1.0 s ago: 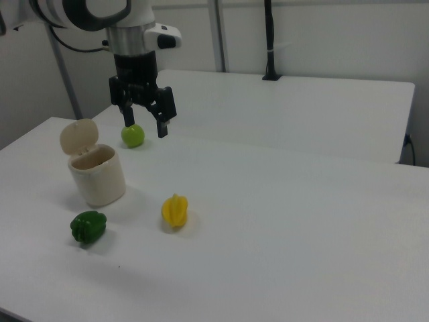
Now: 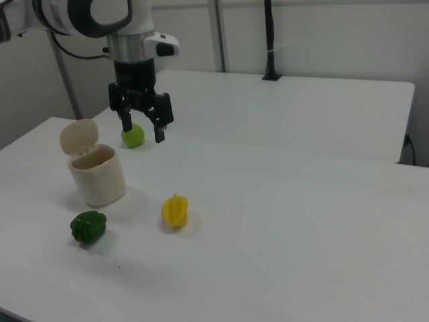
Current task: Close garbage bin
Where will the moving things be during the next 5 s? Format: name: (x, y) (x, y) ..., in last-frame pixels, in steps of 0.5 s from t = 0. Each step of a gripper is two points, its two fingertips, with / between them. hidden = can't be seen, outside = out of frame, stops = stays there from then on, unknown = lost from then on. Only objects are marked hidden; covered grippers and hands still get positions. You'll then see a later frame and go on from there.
black robot gripper: (127, 130)/(160, 141) (130, 129)/(162, 140) (133, 127)/(165, 138) (137, 130)/(160, 138) (142, 134)/(154, 139) (136, 125)/(144, 128) (128, 114)/(134, 116) (116, 105)/(119, 105) (86, 101)/(89, 101) (68, 103)/(71, 103) (68, 112)/(70, 112)

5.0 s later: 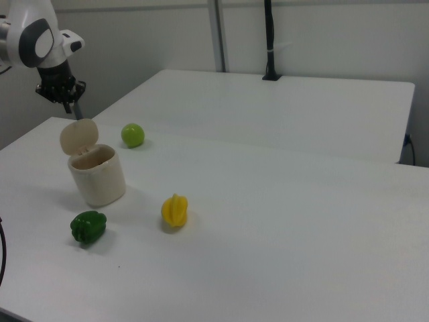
beige garbage bin lid: (79, 137) (79, 137) (83, 141) (86, 147) (90, 154) (92, 157) stops
black robot gripper: (68, 113)/(70, 113) (71, 122)/(74, 121) (79, 131)/(82, 130) (88, 141)/(91, 140) (96, 153)/(99, 153) (97, 160)/(100, 160) (98, 163)/(101, 162) (100, 158)/(104, 158) (107, 145)/(110, 145) (113, 134)/(118, 135) (117, 132)/(130, 138)

